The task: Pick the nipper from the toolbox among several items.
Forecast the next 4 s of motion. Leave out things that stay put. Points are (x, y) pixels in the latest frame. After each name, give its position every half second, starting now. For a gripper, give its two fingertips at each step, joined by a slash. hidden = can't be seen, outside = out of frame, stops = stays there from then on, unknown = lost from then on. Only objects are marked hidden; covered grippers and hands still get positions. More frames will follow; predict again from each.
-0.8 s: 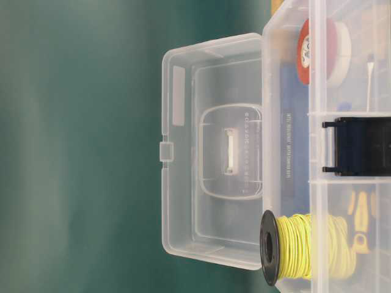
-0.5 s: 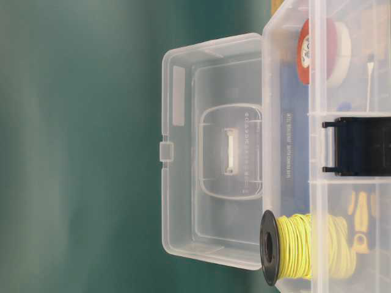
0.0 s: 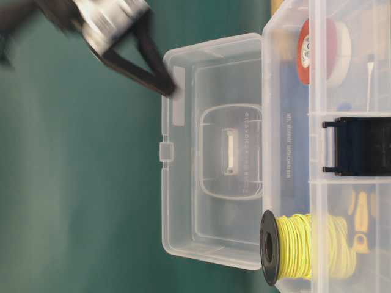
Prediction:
blue-handled nipper pliers: (348, 153) (348, 153) (293, 150) (238, 148) (194, 146) hidden hidden hidden hidden
black robot gripper: (170, 96)/(175, 89) (295, 144)/(297, 137) (257, 141)/(260, 134) (220, 139)/(222, 131) (189, 137)/(192, 128) outside outside outside (191, 69)/(208, 43)

